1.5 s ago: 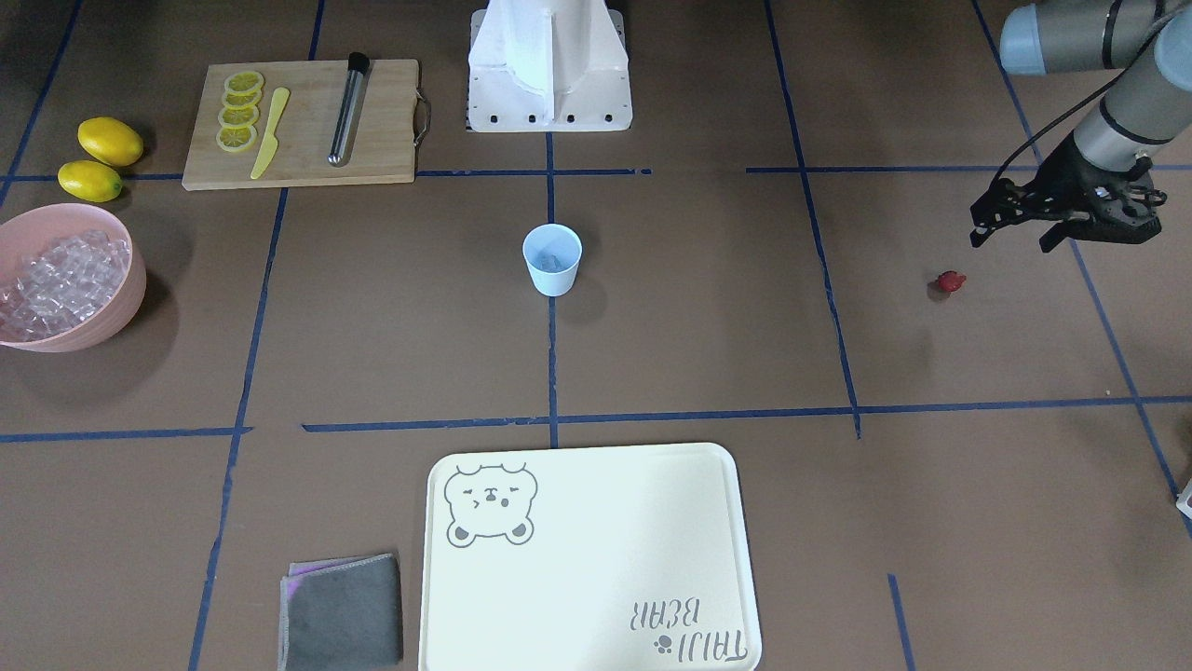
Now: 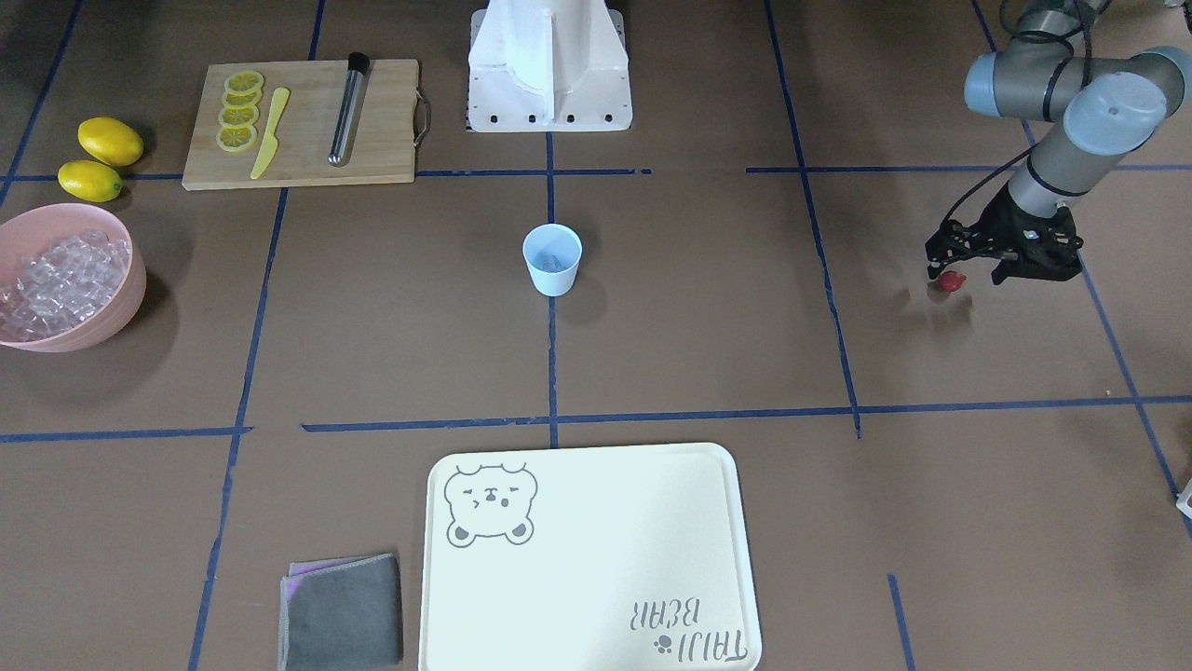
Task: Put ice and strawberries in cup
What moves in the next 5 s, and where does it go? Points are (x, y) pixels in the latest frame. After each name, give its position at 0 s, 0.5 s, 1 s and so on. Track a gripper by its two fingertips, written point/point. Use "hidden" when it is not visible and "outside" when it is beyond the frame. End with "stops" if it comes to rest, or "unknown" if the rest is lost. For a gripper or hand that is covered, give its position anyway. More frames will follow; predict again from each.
red strawberry: (948, 283) (946, 282) (944, 280) (929, 268) (898, 247) (749, 212) (625, 195) (590, 217) (566, 242) (551, 257) (551, 257)
black gripper: (931, 278)/(996, 281) (931, 280)/(979, 284) (931, 282)/(962, 286) (918, 271)/(942, 275) (887, 251)/(911, 255) (734, 220)/(762, 222) (611, 203)/(639, 203) (573, 211)/(608, 209) (543, 221)/(586, 218) (528, 226)/(602, 220) (615, 220)/(691, 223)

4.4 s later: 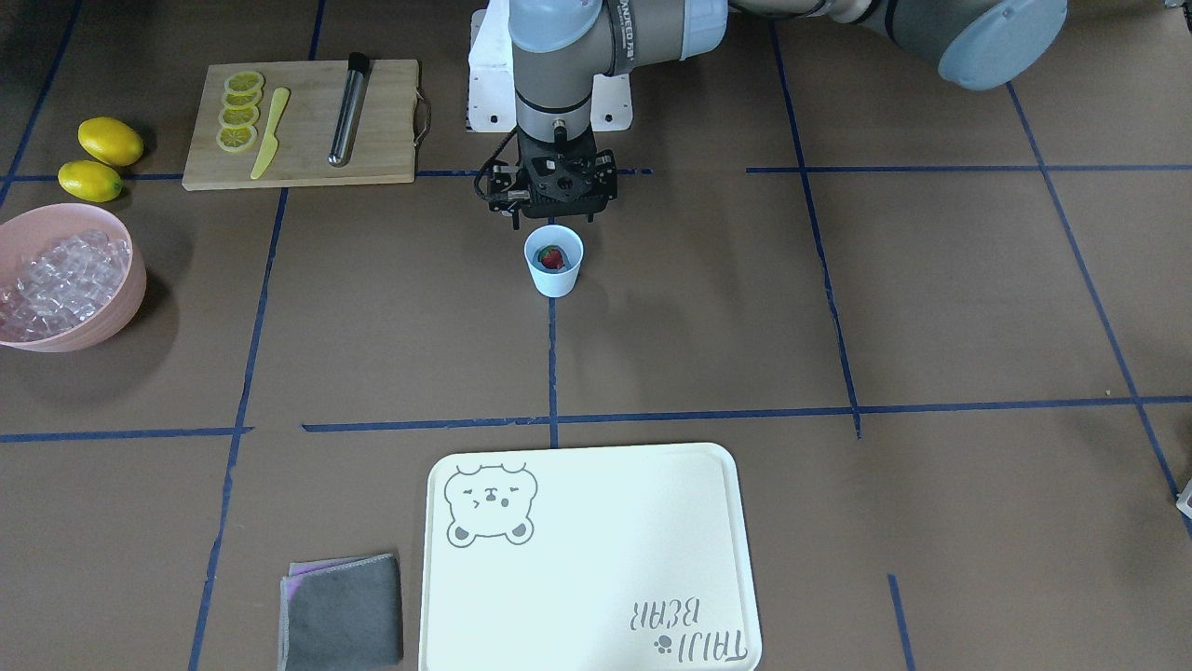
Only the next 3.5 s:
black gripper: (516, 227)/(590, 220) (603, 221)/(679, 223) (691, 214)/(768, 226) (798, 209)/(877, 228) (925, 205)/(1005, 229) (1053, 203)/(1114, 229) (1159, 203)/(1190, 229) outside

